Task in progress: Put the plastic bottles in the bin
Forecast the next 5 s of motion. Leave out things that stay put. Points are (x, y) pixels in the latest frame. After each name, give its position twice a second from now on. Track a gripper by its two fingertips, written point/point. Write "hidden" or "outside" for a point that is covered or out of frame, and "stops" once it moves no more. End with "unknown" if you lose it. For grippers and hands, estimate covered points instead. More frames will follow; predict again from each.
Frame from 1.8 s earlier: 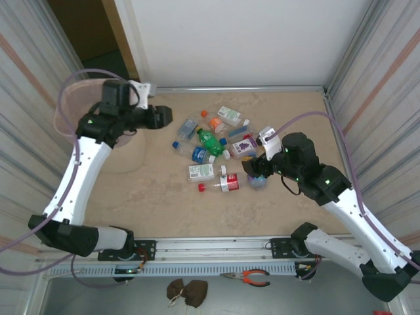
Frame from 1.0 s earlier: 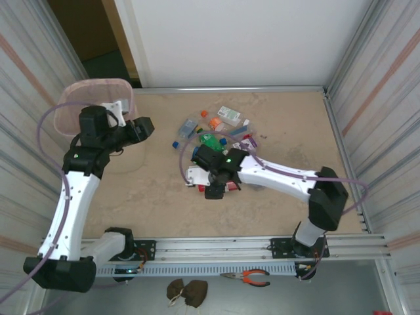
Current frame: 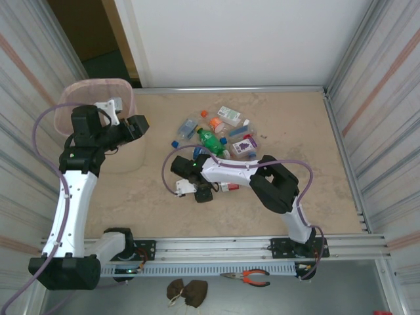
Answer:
clear bottle with red cap and red label: (225, 183) (225, 177) (225, 171) (225, 158) (223, 143) (219, 139) (216, 135) (215, 134) (205, 120) (157, 91) (117, 84)
robot's left gripper: (140, 124)/(149, 121) (140, 123)/(149, 120) (141, 120)/(150, 117) (171, 117)/(180, 124) (196, 126)/(203, 148) (213, 132)/(217, 156) (219, 134)/(223, 156) (219, 135)/(224, 152) (213, 130)/(220, 145) (157, 100)/(169, 108) (109, 97)/(122, 99)
robot's right gripper: (205, 196)/(202, 183) (204, 194)/(203, 186) (199, 179)/(199, 172) (204, 144)/(208, 137) (215, 122)/(220, 115) (213, 123)/(217, 114) (211, 118)/(215, 109) (212, 116)/(217, 108) (218, 119)/(234, 97) (236, 116)/(255, 96) (239, 117)/(259, 99)

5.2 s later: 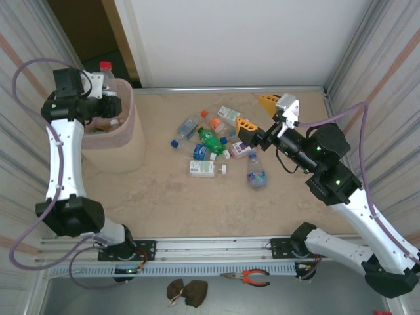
clear bottle with red cap and red label: (109, 87) (117, 104) hidden hidden hidden hidden hidden hidden hidden hidden hidden
clear bottle with colourful label and light blue cap: (256, 173) (256, 173) (256, 173) (256, 173) (256, 173) (256, 173) (256, 173) (256, 172) (255, 168) (255, 164) (252, 159)
robot's left gripper: (106, 105)/(119, 105) (114, 123)/(127, 123) (112, 125)/(129, 125) (109, 115)/(127, 115) (118, 104)/(134, 105) (146, 109)/(159, 113) (153, 113)/(166, 117) (153, 113)/(166, 117) (153, 113)/(166, 117) (161, 112)/(173, 119) (179, 115)/(190, 126)
robot's right gripper: (239, 117)/(259, 99) (240, 117)/(260, 100) (242, 117)/(262, 102) (242, 120)/(262, 111) (258, 131)/(274, 132) (251, 150)/(263, 150) (244, 151)/(255, 150) (246, 155)/(255, 153) (248, 155)/(254, 153) (249, 149)/(255, 148) (248, 129)/(254, 129)

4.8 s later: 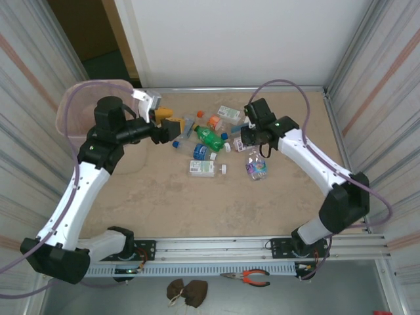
clear bottle with colourful label and light blue cap: (255, 162) (247, 156) (239, 149) (232, 142) (230, 145) (229, 146) (189, 123) (139, 95) (110, 84) (111, 99) (112, 115)
robot's left gripper: (173, 113)/(184, 123) (189, 117)/(198, 129) (213, 124)/(218, 141) (232, 135)/(231, 153) (236, 145)/(229, 163) (234, 147)/(228, 162) (211, 124)/(214, 136) (141, 98)/(152, 101) (105, 98)/(120, 99) (102, 113)/(116, 114) (105, 125)/(121, 126)
robot's right gripper: (247, 136)/(253, 135) (248, 122)/(255, 121) (241, 113)/(247, 112) (231, 113)/(237, 110) (232, 116)/(236, 112) (229, 119)/(240, 108) (255, 117)/(273, 105) (257, 116)/(277, 106) (254, 116)/(274, 106) stops

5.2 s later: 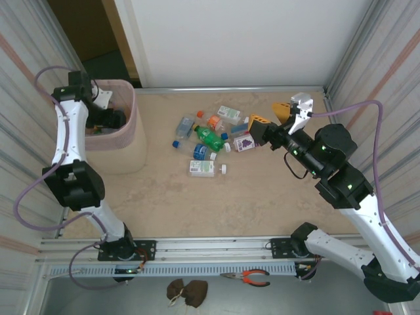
square clear bottle with white label and white cap: (206, 169) (206, 169) (206, 169) (206, 169) (206, 169) (206, 169) (206, 169) (206, 168) (206, 167) (205, 160) (204, 147)
robot's left gripper: (105, 125)/(123, 125) (105, 115)/(123, 115) (117, 98)/(133, 99) (182, 107)/(192, 122) (225, 147)/(227, 164) (230, 160)/(231, 176) (226, 168)/(227, 180) (223, 168)/(223, 178) (222, 170)/(222, 178) (226, 155)/(228, 163) (221, 131)/(223, 139)
robot's right gripper: (253, 115)/(273, 105) (254, 114)/(274, 105) (254, 115)/(274, 107) (256, 116)/(275, 108) (260, 117)/(280, 109) (261, 118)/(282, 110) stops

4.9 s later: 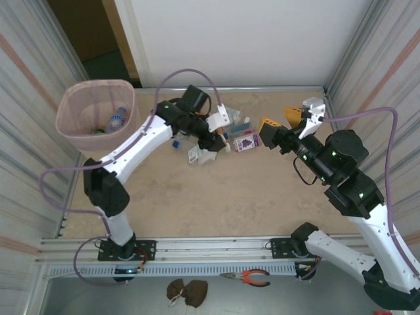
square clear bottle with white label and white cap: (204, 151) (203, 133) (154, 104) (104, 101) (106, 106) (107, 104) (101, 113) (94, 122) stops
robot's left gripper: (223, 138)/(226, 146) (208, 106)/(214, 110) (148, 79)/(155, 75) (76, 96)/(77, 85) (83, 112)/(81, 101) (87, 114)/(83, 101) (88, 111)/(84, 95) (87, 95)/(85, 79) (120, 74)/(127, 62) (165, 87)/(179, 81) (187, 102)/(201, 107)

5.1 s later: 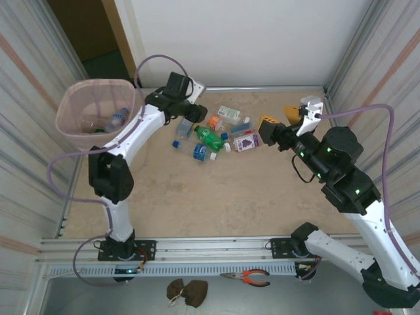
clear bottle with dark blue cap and pale blue label: (184, 129) (184, 129) (184, 129) (184, 129) (184, 129) (184, 124) (176, 107) (158, 79) (133, 83) (105, 110) (95, 125)
robot's left gripper: (190, 106)/(203, 113) (189, 114)/(200, 122) (180, 118)/(192, 125) (182, 123)/(193, 130) (183, 124)/(193, 130) (183, 124)/(192, 129) (182, 96)/(191, 101) (167, 65)/(179, 69) (107, 71)/(118, 66) (87, 110)/(93, 101) (81, 131)/(85, 121)
robot's right gripper: (264, 115)/(285, 109) (273, 120)/(293, 115) (267, 122)/(287, 118) (265, 123)/(285, 119) (264, 125)/(283, 121) (269, 126)/(288, 122) (273, 128)/(292, 124) (275, 130)/(294, 126) (271, 132)/(291, 127) (269, 133)/(288, 127) (270, 136)/(289, 131)

